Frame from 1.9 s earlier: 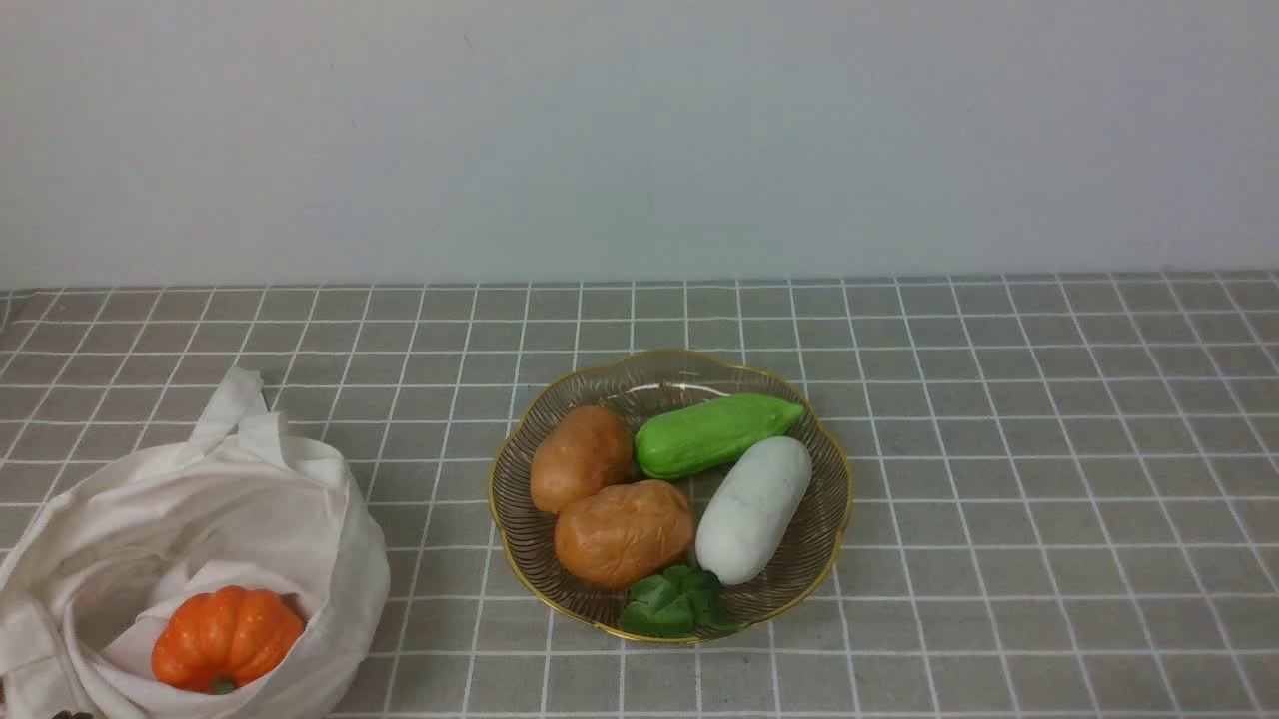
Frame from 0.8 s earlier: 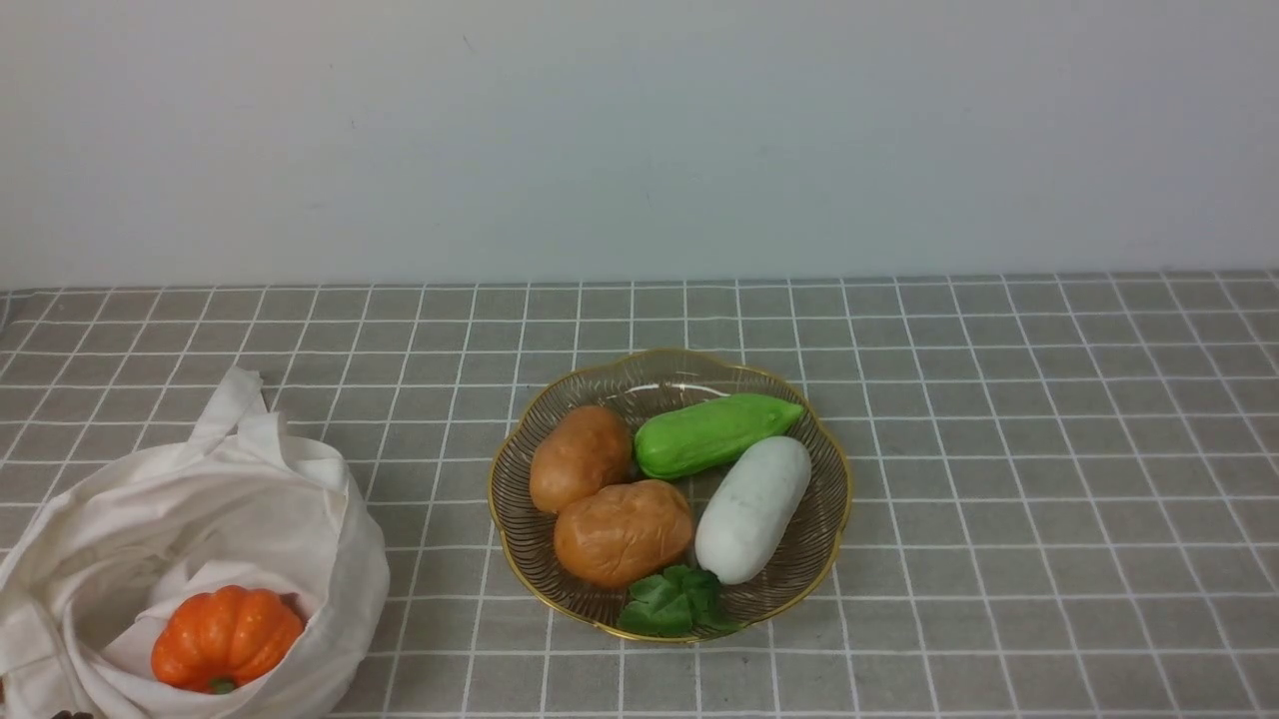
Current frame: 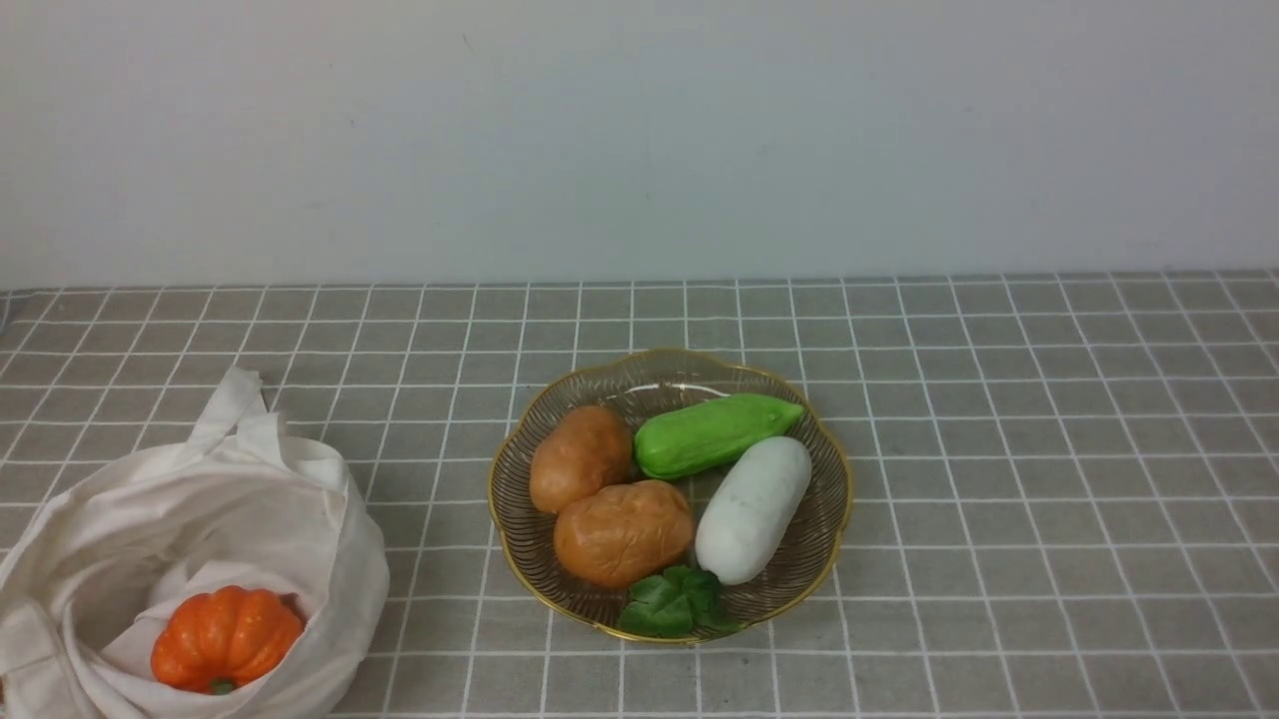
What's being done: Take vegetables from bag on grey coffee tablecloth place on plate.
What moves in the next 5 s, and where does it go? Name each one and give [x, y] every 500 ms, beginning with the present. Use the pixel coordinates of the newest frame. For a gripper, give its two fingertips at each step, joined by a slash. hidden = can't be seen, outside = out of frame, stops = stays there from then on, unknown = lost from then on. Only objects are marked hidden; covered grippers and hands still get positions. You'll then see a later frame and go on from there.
small orange pumpkin: [226, 639] [226, 639] [226, 639] [226, 639] [227, 633] [214, 618] [162, 586] [221, 619] [256, 639] stops
robot's left gripper: outside [202, 643]/[202, 643] [203, 688]/[203, 688] [169, 664]/[230, 668] [180, 683]/[255, 687] [223, 684]/[226, 684] [194, 585]/[195, 585] [183, 577]/[183, 577] [204, 582]/[254, 611] [225, 581]/[303, 632] [236, 577]/[309, 633]

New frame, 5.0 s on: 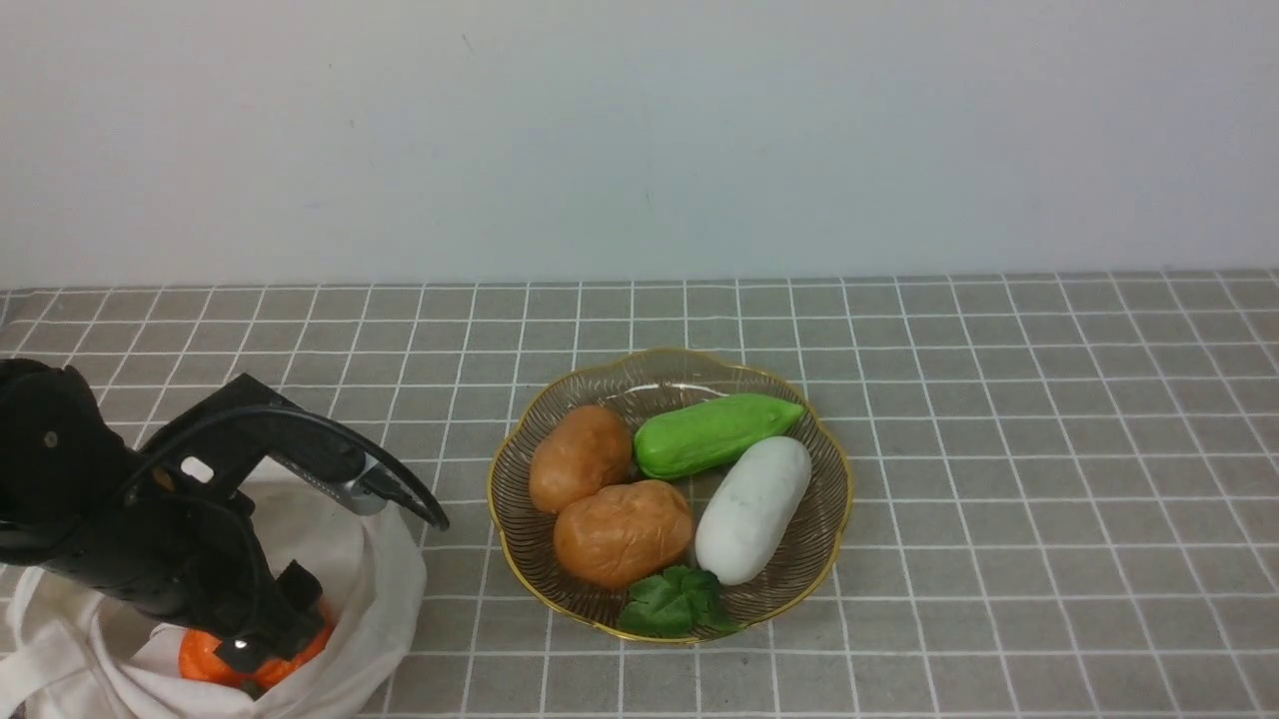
small orange pumpkin: [256, 639] [256, 641] [251, 646] [327, 558] [422, 446] [619, 399] [719, 387] [714, 432] [695, 435] stops
robot's left gripper: [236, 577]/[309, 633] [245, 590]/[313, 649] [248, 601]/[308, 653] [215, 508]/[288, 555] [336, 394]/[417, 409] [567, 348]/[644, 352] [691, 321]/[762, 305] [680, 419]/[745, 401] [649, 361]/[734, 367] [522, 295]/[557, 299] [311, 121]/[311, 121]

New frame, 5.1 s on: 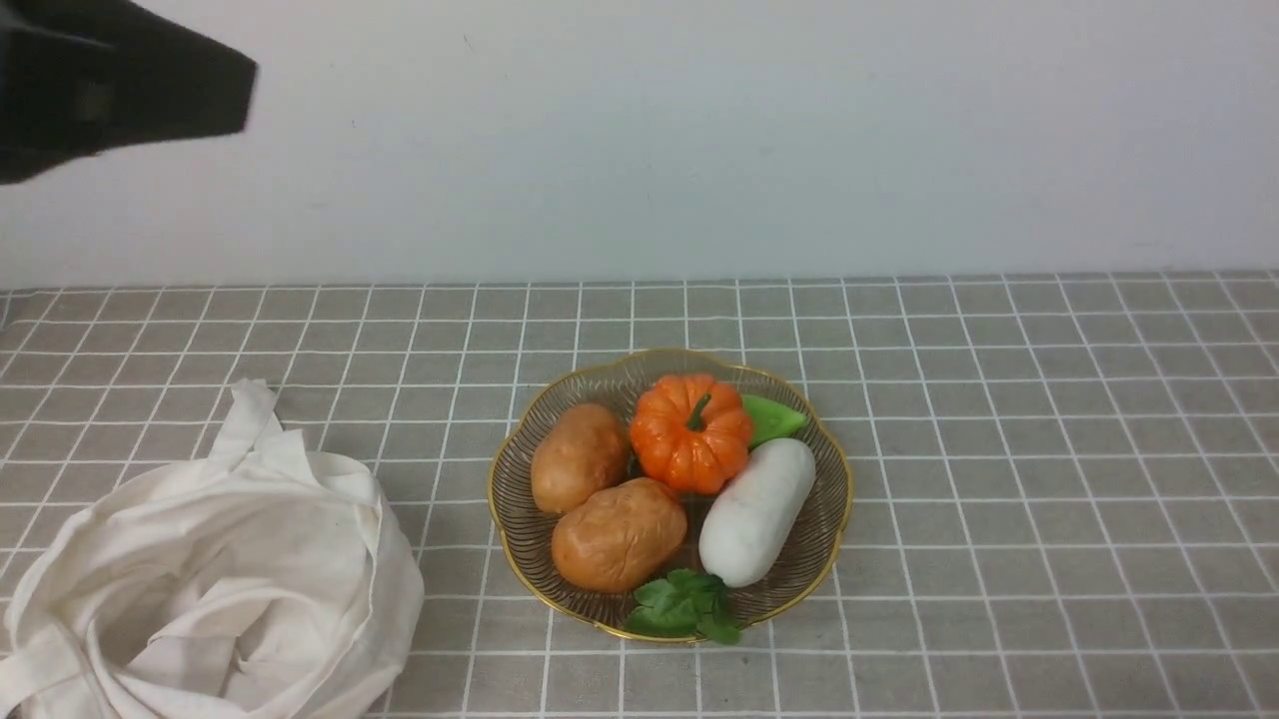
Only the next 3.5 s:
robot's left gripper: [231, 82]/[231, 82] outside outside outside outside outside stops

